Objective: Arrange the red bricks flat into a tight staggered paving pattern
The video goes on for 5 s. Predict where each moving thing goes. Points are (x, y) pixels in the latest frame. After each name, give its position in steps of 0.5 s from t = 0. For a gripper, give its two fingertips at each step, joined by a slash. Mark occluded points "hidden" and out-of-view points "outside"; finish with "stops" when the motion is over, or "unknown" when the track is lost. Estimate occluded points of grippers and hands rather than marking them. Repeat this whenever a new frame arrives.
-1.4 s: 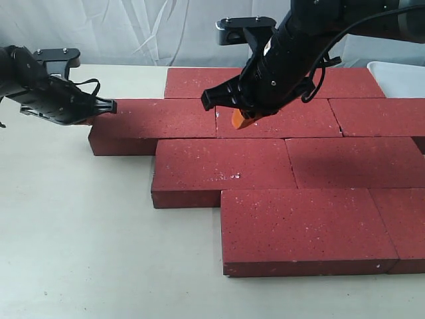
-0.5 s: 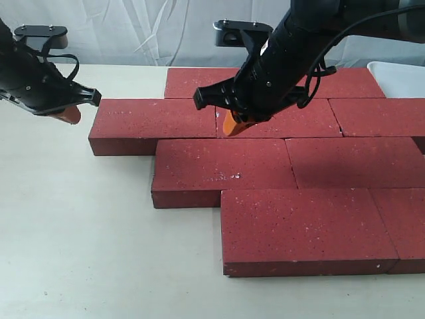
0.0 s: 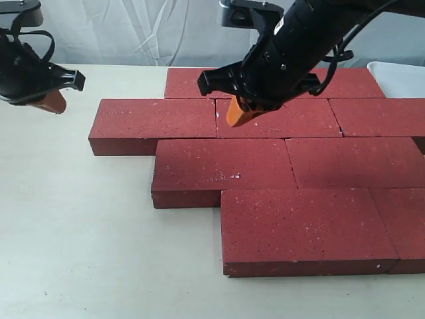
robot's left gripper: (62, 107)/(62, 107) (43, 91)/(44, 91) (38, 87)/(38, 87) stops
robot's right gripper: (230, 120)/(230, 120) (284, 83)/(284, 83) (395, 40)/(395, 40) outside outside outside outside outside outside outside outside

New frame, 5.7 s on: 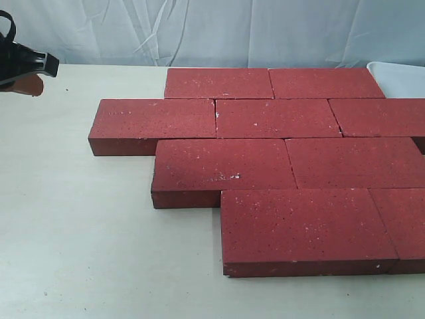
robot's left gripper: (38, 87)/(38, 87) (38, 87)/(38, 87) (38, 87)/(38, 87) (38, 87)/(38, 87) (38, 87)/(38, 87) (38, 87)/(38, 87) (16, 62)/(17, 62) outside outside outside outside

